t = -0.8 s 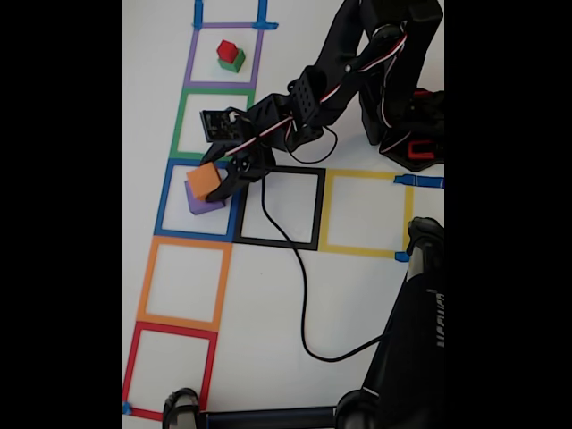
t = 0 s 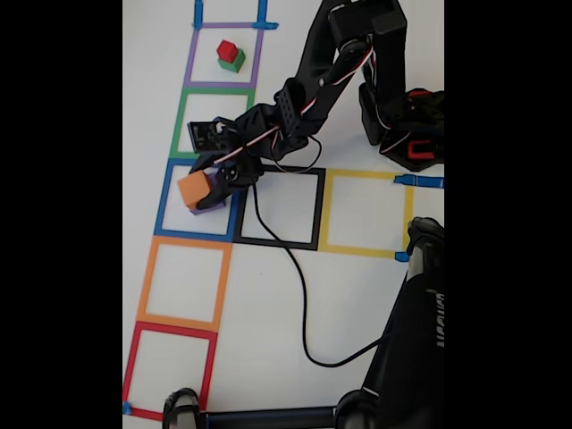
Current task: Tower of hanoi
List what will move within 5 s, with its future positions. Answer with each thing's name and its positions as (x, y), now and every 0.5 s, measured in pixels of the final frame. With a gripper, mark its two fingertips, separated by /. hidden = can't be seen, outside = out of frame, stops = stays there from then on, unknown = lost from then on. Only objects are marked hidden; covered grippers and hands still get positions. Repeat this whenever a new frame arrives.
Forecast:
black robot gripper: (197, 207)/(189, 173) (198, 205)/(191, 171) (202, 206)/(193, 170) (201, 205)/(189, 166) (185, 170)/(181, 154) outside outside outside outside (212, 63)/(232, 26) (214, 65)/(233, 31)

